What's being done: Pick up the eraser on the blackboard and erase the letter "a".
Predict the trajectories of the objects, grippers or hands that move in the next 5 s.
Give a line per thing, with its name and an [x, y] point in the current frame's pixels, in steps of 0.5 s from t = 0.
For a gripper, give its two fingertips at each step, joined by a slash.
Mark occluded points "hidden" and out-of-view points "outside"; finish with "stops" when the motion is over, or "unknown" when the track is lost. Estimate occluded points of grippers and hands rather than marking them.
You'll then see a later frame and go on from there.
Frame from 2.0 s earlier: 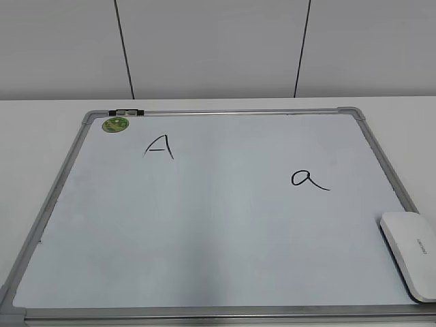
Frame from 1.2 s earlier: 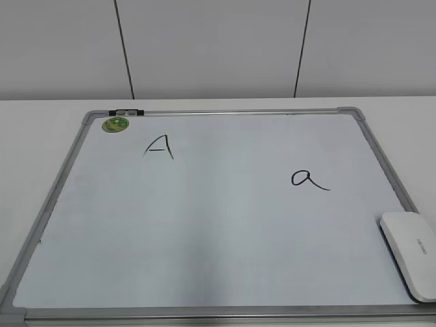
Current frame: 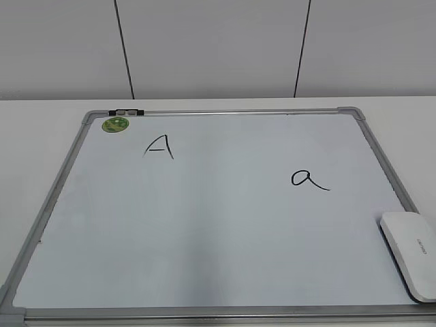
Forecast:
robot's left gripper: outside outside outside [12, 150]/[42, 152] [40, 159]/[65, 160] [52, 173]/[71, 171] [53, 180]/[69, 177] [59, 178]/[67, 177] [63, 178]/[65, 177] stops

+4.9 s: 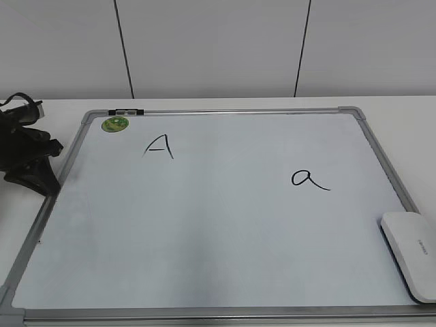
white eraser: [417, 256] [417, 256] [417, 256] [417, 256] [417, 256] [417, 256] [417, 255] [418, 241] [398, 190] [363, 170] [345, 172]
robot's right gripper: outside outside [417, 245]/outside [403, 254]/outside [396, 260]/outside [399, 259]/[435, 256] [399, 260]/[435, 256] [402, 244]/outside [380, 191]/[415, 188] [341, 168]/[372, 164] [328, 171]/[356, 166]

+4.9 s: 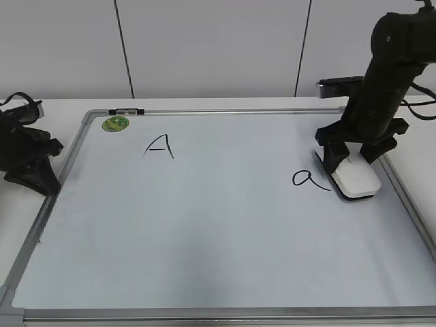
white eraser: [348, 171] [335, 174] [274, 182] [274, 177] [312, 159] [354, 135] [371, 144] [382, 169] [380, 176] stops
robot's right gripper: [329, 169]/[357, 164] [317, 176]/[344, 168] [255, 189]/[279, 175] [251, 184]/[274, 171] [294, 170]/[318, 161] [339, 132]/[367, 128] [353, 148]/[384, 145] [361, 174]/[393, 173] [359, 173]/[390, 172] [359, 179]/[391, 177] [363, 163]/[400, 160]

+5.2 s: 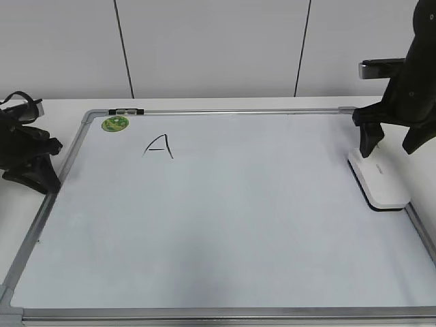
robot's left gripper: [61, 176]/[66, 175] [54, 147]/[72, 143] [34, 107]/[54, 104] outside/[13, 79] outside outside outside stops
robot's right gripper: [367, 154]/[404, 151] [374, 158]/[411, 155] [386, 122]/[426, 119] [407, 69]/outside outside outside outside stops

